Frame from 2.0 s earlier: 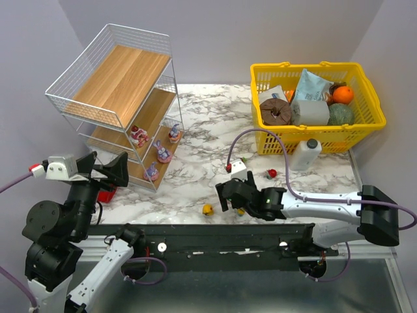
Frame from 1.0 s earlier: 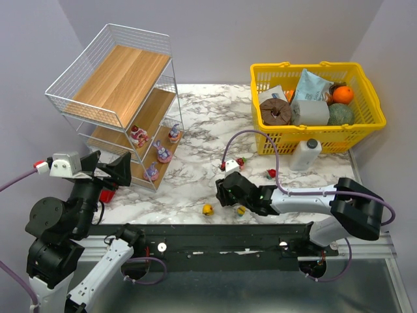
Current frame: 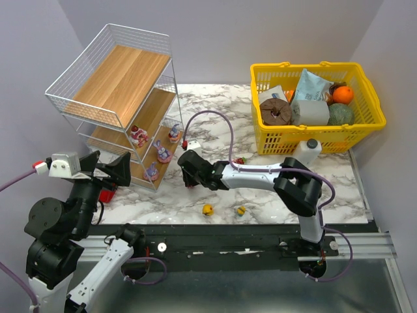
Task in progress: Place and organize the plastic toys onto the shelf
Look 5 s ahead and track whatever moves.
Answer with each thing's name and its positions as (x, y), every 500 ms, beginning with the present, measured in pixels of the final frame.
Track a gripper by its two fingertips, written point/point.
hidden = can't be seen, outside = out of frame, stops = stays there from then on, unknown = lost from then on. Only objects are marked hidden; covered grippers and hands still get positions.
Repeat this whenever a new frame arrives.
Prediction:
robot's right gripper: (185, 178)/(192, 176) (180, 178)/(195, 173) (184, 188)/(198, 177) (186, 185)/(197, 175) (185, 182)/(191, 176) (185, 177)/(192, 172) (170, 140)/(179, 135) (156, 123)/(166, 118) (151, 121)/(162, 116) (146, 121)/(156, 116) (145, 122)/(155, 116)

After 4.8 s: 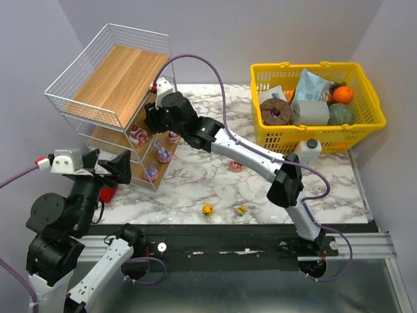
pink strawberry tart figurine: (237, 164) (237, 164) (237, 164) (237, 164) (237, 164) (237, 164) hidden (237, 164) (238, 164) (225, 152) (210, 138)
robot's right gripper: (145, 122)/(155, 116) (145, 122)/(155, 116) (143, 122)/(153, 115) (144, 124)/(156, 116) (143, 125)/(156, 115) (152, 132)/(165, 122) (187, 144)/(204, 136) (231, 158)/(247, 157) (240, 158)/(250, 159) (237, 158)/(244, 159) (227, 155)/(234, 157)

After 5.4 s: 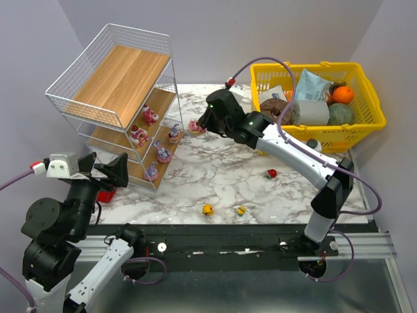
pink strawberry tart figurine: (197, 127) (182, 120) (170, 109) (163, 100) stops
robot's right gripper: (201, 121)/(209, 123) (185, 118)/(193, 120) (171, 101)/(180, 104) (166, 95)/(174, 98) (166, 96)/(174, 98) (167, 94)/(175, 96) (165, 94)/(174, 96) (165, 93)/(174, 95) (164, 91)/(175, 93) (167, 89)/(178, 91) (178, 95)/(178, 95)

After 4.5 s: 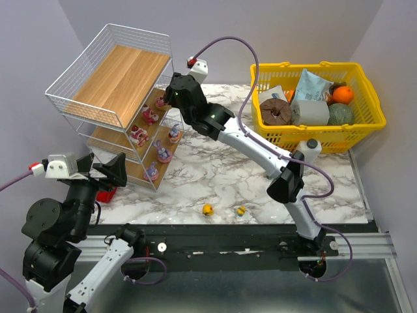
robot's left gripper: (94, 153)/(123, 152) (94, 153)/(123, 152) (94, 153)/(123, 152) (93, 153)/(123, 153) (113, 151)/(140, 158) (157, 161)/(176, 173) (168, 166)/(185, 174) (185, 169)/(203, 179) (198, 180)/(218, 194) (196, 206)/(213, 220) (197, 208)/(215, 220)
robot's right gripper: (167, 89)/(178, 91) (178, 95)/(178, 95) (173, 105)/(173, 105) (170, 107)/(170, 107) (187, 104)/(191, 104) (216, 152)/(234, 154) (218, 164)/(236, 167) (217, 170)/(235, 173) (229, 175)/(248, 179) (237, 172)/(256, 177) (240, 172)/(258, 176)

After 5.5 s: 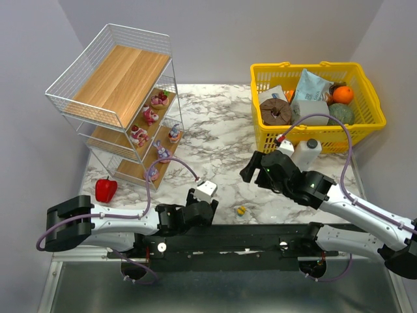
robot's left gripper: (201, 204)/(214, 212) (206, 205)/(215, 210) (216, 189)/(225, 193) (203, 137)/(215, 139) (169, 108)/(183, 107) (124, 94)/(137, 89) (109, 94)/(122, 88) (110, 90)/(124, 86) (125, 84)/(138, 82) (129, 82)/(141, 78) (125, 82)/(142, 77)
robot's right gripper: (242, 172)/(261, 176) (243, 171)/(262, 176) (242, 168)/(261, 173) (244, 167)/(263, 172) (242, 162)/(261, 166) (240, 160)/(260, 163) (239, 162)/(258, 164) (236, 164)/(255, 166) (232, 164)/(251, 165) (237, 169)/(256, 170) (238, 170)/(258, 172)

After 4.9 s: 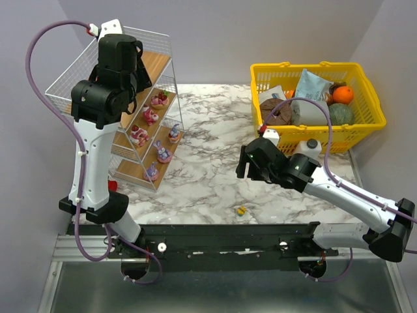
small yellow and blue toy: (241, 211) (241, 211) (241, 211) (241, 211) (241, 211) (237, 207) (225, 200) (225, 200) (225, 200) hidden hidden
robot's left gripper: (127, 81)/(142, 76) (118, 87)/(146, 78) (105, 87)/(136, 79) (115, 82)/(146, 80) (120, 79)/(150, 81) (148, 86)/(173, 94) (208, 113)/(229, 131) (217, 130)/(238, 149) (222, 149)/(240, 169) (224, 187)/(237, 205) (223, 195)/(234, 209)
robot's right gripper: (238, 170)/(257, 171) (239, 171)/(259, 173) (240, 203)/(260, 200) (235, 212)/(251, 209) (235, 211)/(246, 209) (232, 207)/(239, 205) (221, 201)/(227, 197) (218, 202)/(233, 192) (233, 182)/(252, 180) (262, 172)/(282, 177) (269, 171)/(290, 177)

